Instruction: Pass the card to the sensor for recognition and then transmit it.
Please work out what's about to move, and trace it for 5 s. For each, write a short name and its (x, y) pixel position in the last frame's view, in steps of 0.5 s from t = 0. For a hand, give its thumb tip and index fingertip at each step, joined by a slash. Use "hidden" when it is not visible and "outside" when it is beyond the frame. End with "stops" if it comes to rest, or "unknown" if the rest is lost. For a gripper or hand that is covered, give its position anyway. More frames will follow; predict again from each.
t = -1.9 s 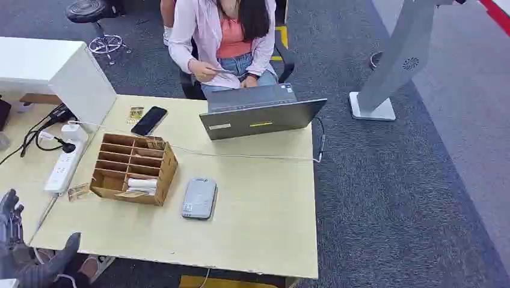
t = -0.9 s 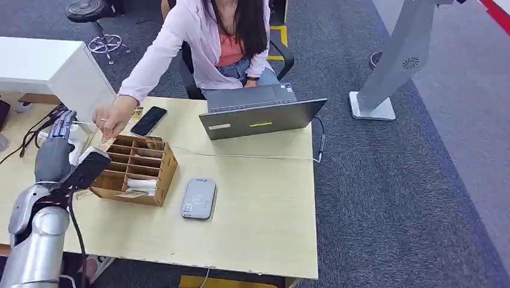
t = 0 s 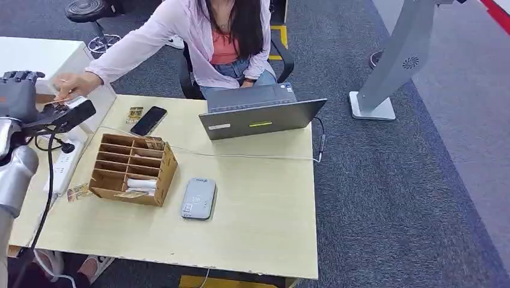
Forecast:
gold printed card: (57, 101) (45, 86) (118, 104) (167, 125) (189, 151) (196, 174) (198, 189) (190, 161) hidden (75, 90) (75, 93)
robot hand: (54, 99)/(42, 76) (40, 94)/(37, 83) (114, 112)/(115, 103) (161, 131)/(164, 122) (182, 155)/(186, 146) (189, 178)/(194, 168) (192, 193)/(198, 182) (185, 164)/(191, 154) (127, 110)/(130, 101) (78, 90)/(79, 81) (70, 99)/(70, 88)
human hand on the left: (60, 98)/(55, 91) (61, 88)/(57, 80) (209, 80)/(206, 82) (239, 82)/(236, 88) (240, 84)/(237, 89) (240, 84)/(237, 89) (240, 84)/(237, 89) (240, 84)/(237, 89) (232, 76)/(229, 82) (137, 80)/(135, 87) (80, 87)/(79, 95)

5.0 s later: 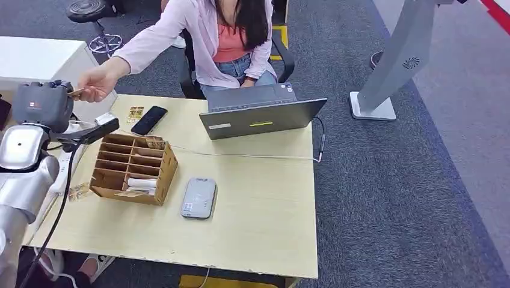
gold printed card: (75, 93) (143, 91) (178, 107) (193, 114) stops
gold printed card: (130, 194) (130, 194) hidden hidden (130, 194) (130, 194) (130, 194) (130, 194) (124, 190) (108, 170) (76, 109)
robot hand: (70, 99)/(70, 88) (100, 113)/(96, 67) (140, 177)/(141, 133) (151, 214)/(157, 170) (138, 215)/(145, 169) (130, 211)/(135, 165) (125, 214)/(129, 167) (120, 204)/(121, 183) (112, 192)/(114, 180) (97, 168)/(101, 158) (66, 107)/(68, 94)
human hand on the left: (80, 87)/(79, 95) (143, 88)/(135, 89) (203, 85)/(197, 89) (234, 83)/(230, 89) (238, 83)/(235, 88) (238, 83)/(235, 88) (238, 83)/(235, 88) (238, 83)/(235, 88) (238, 83)/(235, 88) (233, 82)/(229, 87) (188, 88)/(191, 94)

